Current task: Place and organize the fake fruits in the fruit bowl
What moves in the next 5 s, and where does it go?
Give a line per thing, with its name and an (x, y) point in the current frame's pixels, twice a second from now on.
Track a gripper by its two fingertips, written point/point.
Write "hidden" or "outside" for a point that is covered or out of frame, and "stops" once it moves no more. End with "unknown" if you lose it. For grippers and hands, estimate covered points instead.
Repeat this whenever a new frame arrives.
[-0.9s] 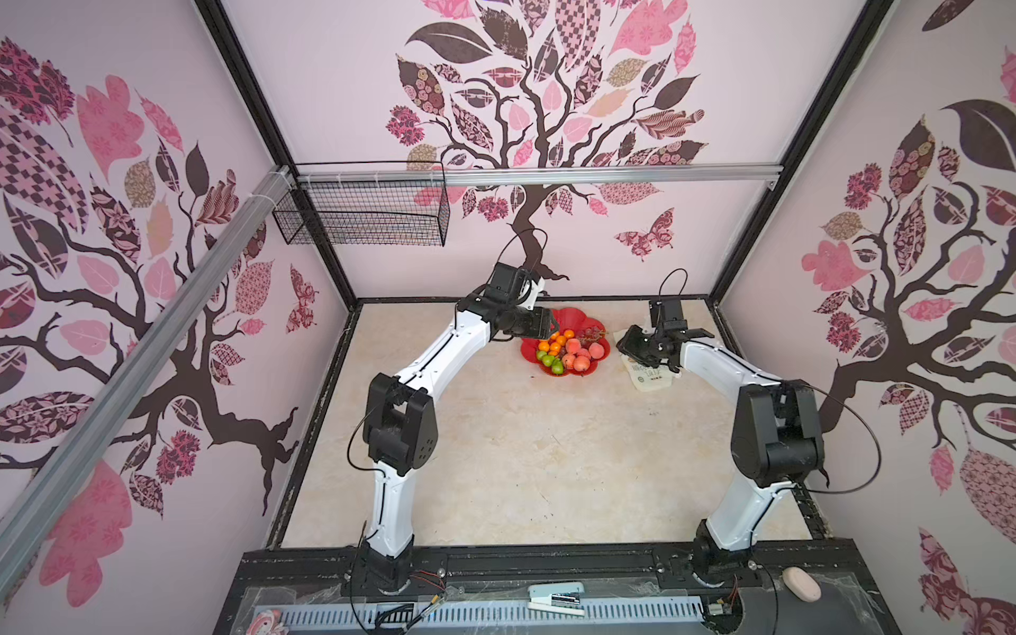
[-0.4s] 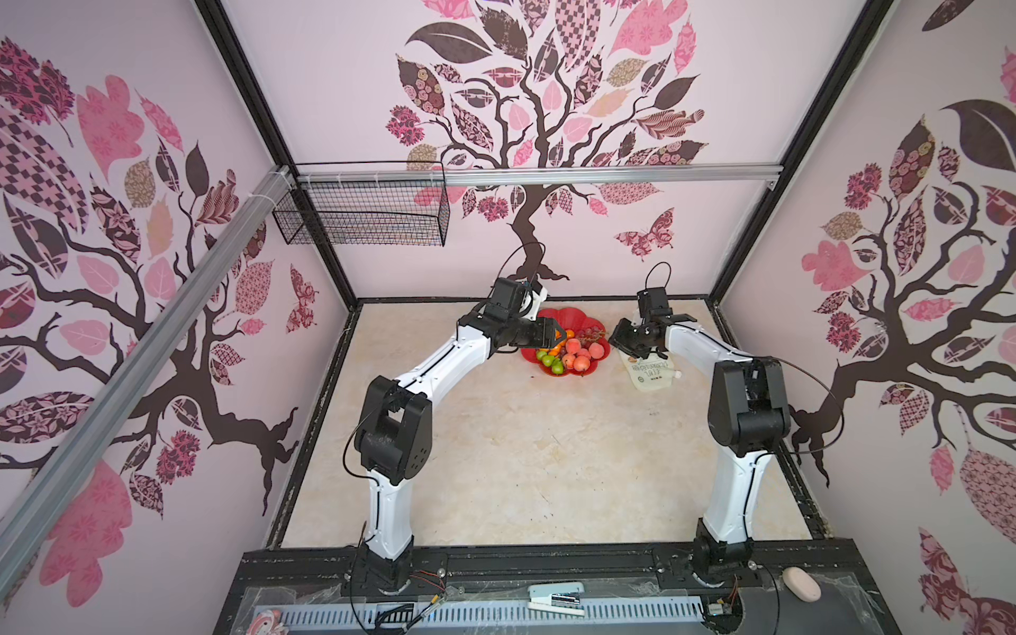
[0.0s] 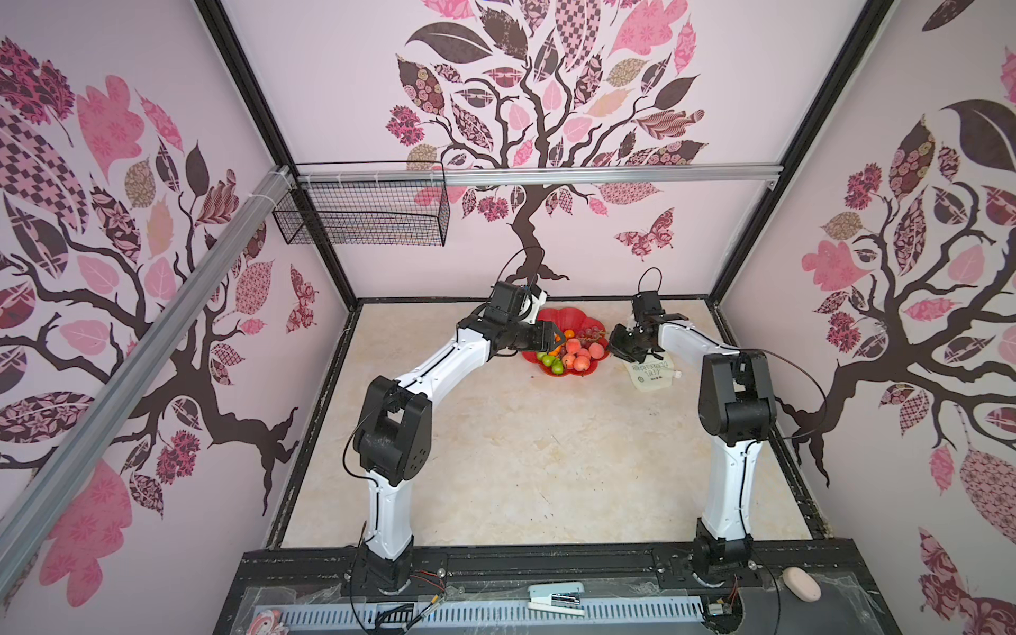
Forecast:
red flower-shaped bowl of fake fruits: (565, 341) (566, 341) (567, 349) (561, 372) (543, 391) (533, 402) stops
left gripper: (557, 344)/(556, 330) (552, 347)/(551, 334) (542, 356)/(542, 345) (527, 375)/(527, 367) (519, 393)/(519, 382) (514, 402)/(515, 390) (509, 391)/(511, 372) (463, 373)/(456, 348) (434, 382)/(425, 356) (428, 400)/(420, 374) (430, 406)/(422, 378)
right gripper: (608, 346)/(614, 333) (608, 349)/(612, 337) (609, 358)/(612, 347) (604, 380)/(608, 371) (588, 396)/(592, 388) (582, 403)/(588, 392) (609, 385)/(611, 370) (630, 374)/(637, 353) (643, 381)/(652, 358) (650, 391)/(658, 368) (648, 398)/(654, 373)

